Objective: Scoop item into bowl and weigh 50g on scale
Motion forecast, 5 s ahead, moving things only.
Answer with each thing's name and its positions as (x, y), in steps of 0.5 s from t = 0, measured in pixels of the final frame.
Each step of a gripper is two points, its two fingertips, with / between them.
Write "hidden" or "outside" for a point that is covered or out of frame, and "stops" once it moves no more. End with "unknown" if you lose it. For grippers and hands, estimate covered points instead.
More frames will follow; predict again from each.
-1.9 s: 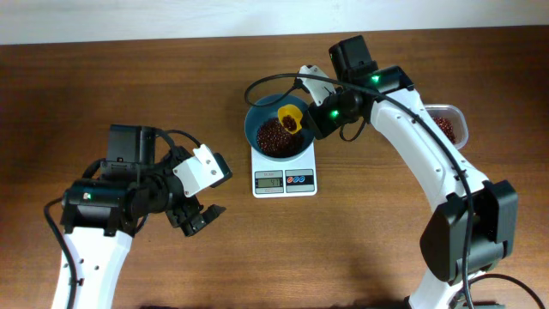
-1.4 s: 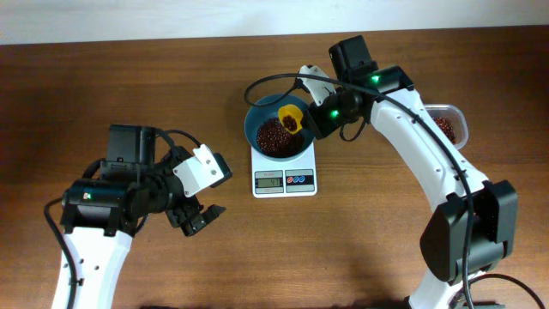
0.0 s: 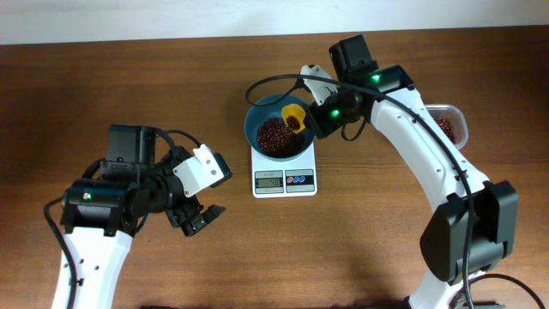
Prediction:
yellow measuring scoop: (298, 118) (298, 118) (298, 118) (298, 118) (299, 117) (298, 117) (297, 117) (296, 116) (303, 107) (344, 90) (402, 103)
robot's right gripper: (307, 121)/(307, 121) (306, 121)/(306, 120) (306, 121)/(306, 121) (306, 121)/(306, 121) (306, 121)/(306, 121) (305, 121)/(306, 121) (304, 119)/(304, 119) (303, 118)/(303, 118) (314, 109)/(314, 109) (352, 91)/(352, 91) (417, 108)/(418, 108)

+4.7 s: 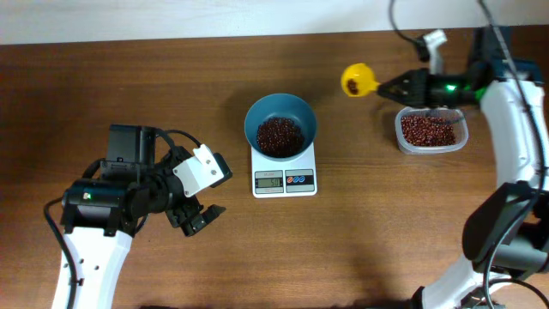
yellow measuring scoop: (368, 83) (425, 116) (456, 125) (451, 121) (456, 123) (454, 116) (504, 122) (532, 191) (497, 226) (466, 212) (440, 208)
robot's right gripper: (383, 90)/(383, 90) (432, 120)/(432, 120) (460, 128)/(461, 128) (455, 122)/(455, 122) (463, 123)/(463, 123) (448, 116)/(448, 116) (513, 135)/(513, 135) (541, 211)/(541, 211) (490, 233)/(490, 233) (464, 218)/(464, 218) (427, 218)/(427, 218)

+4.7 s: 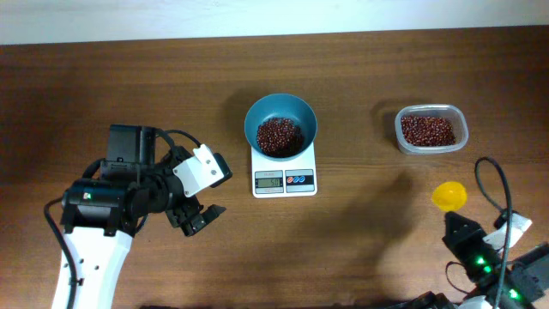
yellow measuring scoop: (453, 207) (431, 209) (441, 216) (446, 226) (449, 233) (449, 233) (449, 233) (449, 233) (449, 233) hidden hidden
robot's right gripper: (449, 213)/(449, 213) (428, 216)/(430, 218) (423, 210)/(439, 230) (448, 214)/(468, 243) (452, 216)/(469, 252) (495, 182)/(527, 222) (502, 176)/outside (472, 196)/(524, 224) (434, 208)/(491, 216) (401, 184)/(449, 182) (396, 182)/(440, 180)

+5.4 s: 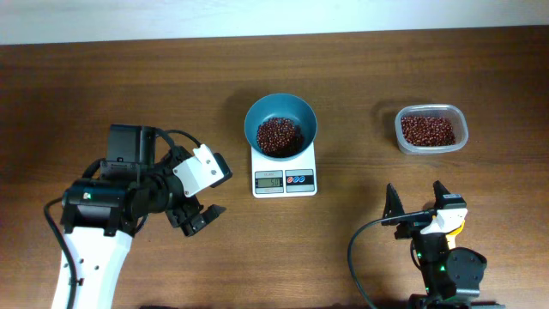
robot's left gripper: (201, 167)/(223, 209) (201, 167)/(223, 209) (201, 167)/(223, 209) (201, 167)/(223, 209) (201, 167)/(223, 209) (201, 167)/(223, 209) (191, 165)/(219, 211) (162, 183)/(210, 205) (147, 189)/(195, 196) (138, 194)/(186, 195) (137, 195)/(185, 195)

